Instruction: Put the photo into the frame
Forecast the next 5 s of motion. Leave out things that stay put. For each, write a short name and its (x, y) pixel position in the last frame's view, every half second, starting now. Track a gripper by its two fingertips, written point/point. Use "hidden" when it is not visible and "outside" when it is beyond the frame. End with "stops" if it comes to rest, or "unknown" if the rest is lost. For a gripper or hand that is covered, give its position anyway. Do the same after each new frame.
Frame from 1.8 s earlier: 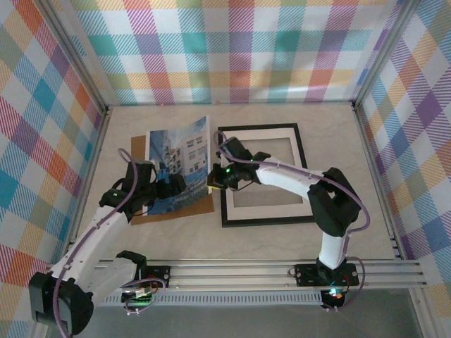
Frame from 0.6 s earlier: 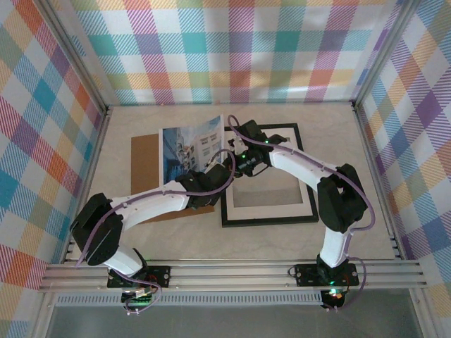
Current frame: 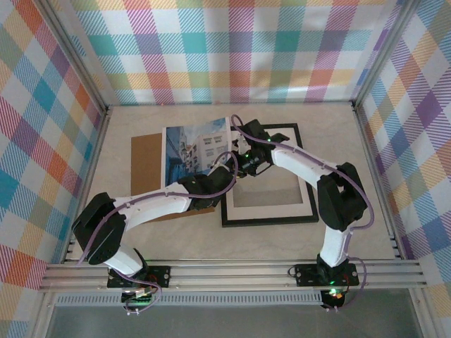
photo print of a street: (197, 163) (199, 165) (200, 166) (206, 161) (229, 127) (231, 125) (218, 144) (207, 159) (203, 164) (212, 167) (238, 172)
robot's left gripper: (206, 185)/(212, 188) (212, 190)/(213, 190) (218, 200)/(218, 200) (226, 169)/(227, 169) (204, 109)/(204, 109) (202, 165)/(202, 165) (198, 173)/(198, 173) (188, 189)/(188, 188) (181, 208)/(185, 192) (164, 211)/(172, 188) (167, 203)/(178, 182)
robot's right gripper: (224, 175)/(225, 175) (225, 173)/(230, 175) (225, 163)/(234, 168) (263, 147)/(279, 157) (268, 150)/(285, 160) (260, 166)/(276, 178) (238, 172)/(253, 185) (235, 171)/(243, 179) (234, 171)/(234, 172) (249, 162)/(249, 162) (274, 176)/(274, 176)

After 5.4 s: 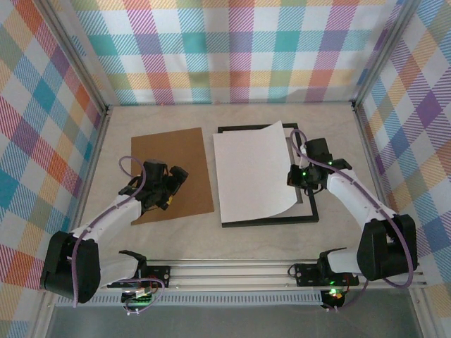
photo print of a street: (254, 173) (258, 171) (259, 171) (259, 172) (260, 172) (264, 172) stops
robot's left gripper: (171, 196)/(184, 177) (170, 195)/(183, 176) (169, 195)/(183, 175) (168, 196)/(182, 176) (168, 197)/(181, 178) (165, 196)/(179, 176) (135, 198)/(146, 176) (124, 206)/(134, 183) (126, 211)/(138, 190) (128, 212)/(141, 191) (129, 210)/(143, 190)
robot's right gripper: (290, 180)/(290, 180) (295, 176)/(296, 176) (298, 177)/(298, 177) (293, 181)/(293, 181) (287, 176)/(293, 177) (290, 171)/(315, 175) (246, 175)/(264, 176) (198, 185)/(213, 184) (195, 185)/(210, 184) (193, 185)/(208, 184) (189, 183)/(204, 183)

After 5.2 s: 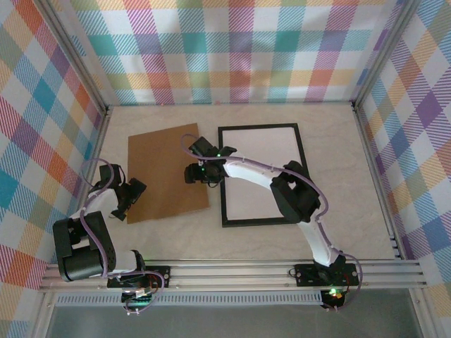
brown backing board: (166, 173) (177, 171) (188, 168) (195, 167) (196, 167) (198, 166) (198, 164) (205, 155) (249, 137) (294, 120) (304, 123)
robot's left gripper: (129, 210)/(143, 191) (138, 204)/(155, 187) (145, 200)/(163, 184) (155, 201)/(173, 185) (156, 199)/(171, 188) (158, 201)/(171, 191) (159, 200)/(171, 191) (159, 198)/(172, 188) (157, 186)/(173, 175) (196, 179)/(212, 175) (217, 187)/(226, 186)
robot's right gripper: (188, 180)/(203, 179) (193, 170)/(208, 170) (207, 184)/(223, 184) (218, 171)/(235, 173) (228, 156)/(242, 158) (221, 160)/(233, 162) (220, 153)/(228, 156) (218, 155)/(219, 156) (247, 136)/(247, 136) (311, 127)/(311, 127) (316, 137)/(316, 138)

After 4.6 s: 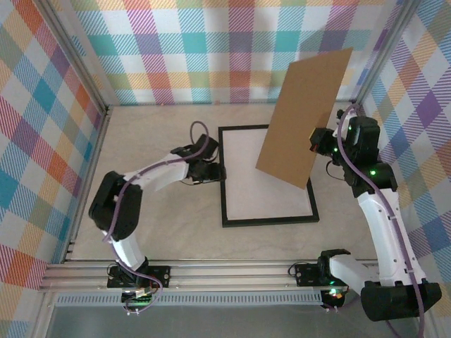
photo print of a street: (265, 173) (263, 173) (248, 174) (230, 175) stops
brown backing board: (303, 116) (304, 123) (288, 127) (256, 141) (235, 160) (228, 167) (230, 166) (231, 167) (229, 170) (227, 172) (227, 174)
black picture frame: (265, 174) (263, 174) (248, 175) (230, 177) stops
robot's left gripper: (206, 179)/(221, 177) (218, 186)/(225, 186) (197, 185)/(202, 185) (172, 184)/(185, 179) (157, 191)/(175, 175) (162, 192)/(178, 176) (163, 193)/(179, 177) (165, 193)/(181, 177) (176, 192)/(192, 177) (183, 195)/(199, 180) (183, 196)/(199, 180)
robot's right gripper: (313, 132)/(314, 132) (316, 137)/(317, 138) (304, 138)/(305, 138) (281, 143)/(282, 144) (255, 157)/(255, 157) (254, 164)/(254, 164) (257, 162)/(257, 163) (256, 165)/(257, 165) (256, 166)/(256, 166) (254, 170)/(255, 170) (255, 175)/(259, 179)

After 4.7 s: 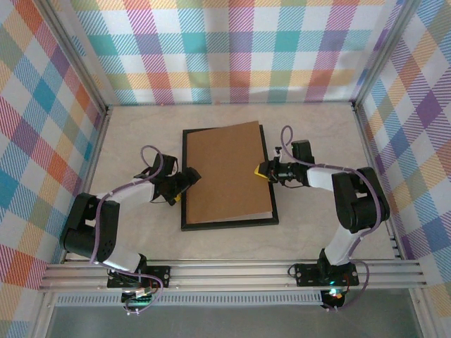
brown backing board: (226, 173) (228, 174) (229, 176) (229, 177) (229, 177) (229, 177) (229, 177) (229, 177) (229, 179) (228, 182) (228, 185)
black picture frame: (227, 177) (228, 178) (229, 178) (229, 178) (229, 178) (229, 178) (229, 178) (229, 178) (229, 180) (228, 183) (228, 187)
robot's left gripper: (183, 196)/(199, 180) (183, 196)/(199, 180) (184, 196)/(200, 181) (184, 197)/(200, 181) (182, 195)/(199, 180) (179, 194)/(197, 179) (179, 197)/(197, 182) (180, 194)/(197, 181) (172, 182)/(192, 175) (183, 173)/(194, 170) (184, 174)/(190, 172)
robot's right gripper: (255, 172)/(256, 173) (254, 174)/(260, 179) (254, 176)/(265, 181) (256, 174)/(271, 177) (265, 174)/(281, 175) (265, 204)/(283, 204) (261, 188)/(279, 190) (265, 193)/(282, 194) (260, 169)/(282, 172) (261, 163)/(271, 164) (267, 168)/(271, 168)

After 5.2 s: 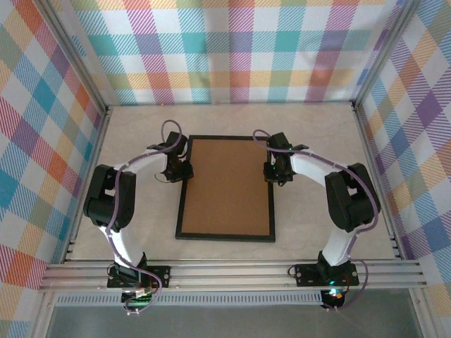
robot's right gripper: (268, 179)/(272, 179) (270, 160)/(280, 162) (269, 158)/(278, 160) (270, 156)/(278, 157) (269, 158)/(277, 159) (263, 157)/(271, 158) (262, 155)/(271, 156) (271, 151)/(279, 152) (270, 154)/(278, 156) (267, 154)/(276, 156) (264, 152)/(272, 153)

